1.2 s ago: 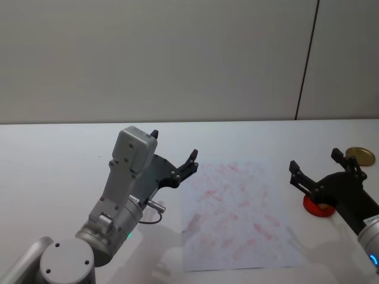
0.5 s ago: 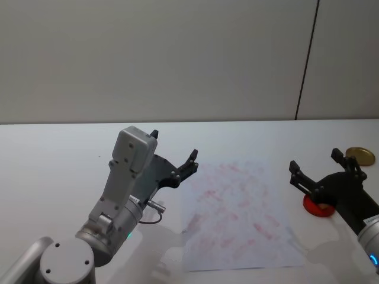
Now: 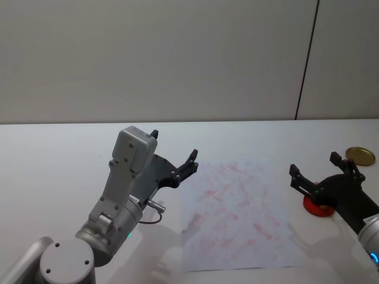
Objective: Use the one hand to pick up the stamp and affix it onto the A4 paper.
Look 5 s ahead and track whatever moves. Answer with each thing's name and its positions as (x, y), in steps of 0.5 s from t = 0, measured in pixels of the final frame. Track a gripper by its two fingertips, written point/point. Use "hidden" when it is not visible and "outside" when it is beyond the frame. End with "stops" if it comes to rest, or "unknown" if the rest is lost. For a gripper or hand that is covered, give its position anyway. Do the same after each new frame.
wooden block stamp: (320, 196) (320, 196) (320, 196) (320, 196) (320, 196) (320, 196) (318, 193) (300, 192) (272, 193) (258, 200) (253, 205)
robot's right gripper: (291, 170)/(328, 157) (292, 182)/(327, 170) (295, 194)/(329, 183) (299, 198)/(333, 187) (299, 199)/(333, 189) (304, 199)/(324, 193) (310, 195)/(318, 192) (294, 187)/(302, 183) (262, 192)/(269, 189) (250, 201)/(257, 198) (245, 209)/(252, 206)

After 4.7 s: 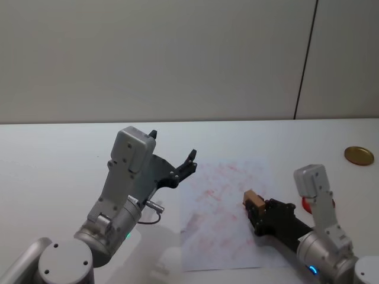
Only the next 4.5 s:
wooden block stamp: (254, 203) (252, 206) (252, 205) (264, 184) (290, 174) (307, 182) (316, 188) (320, 191) (321, 193) (321, 195)
robot's right gripper: (247, 204)/(254, 201) (245, 211)/(251, 207) (245, 211)/(251, 207) (254, 185)/(261, 182) (281, 172)/(288, 169) (300, 183)/(307, 180) (308, 189)/(316, 186) (313, 191)/(320, 189) (305, 194)/(328, 186) (296, 178)/(331, 165)

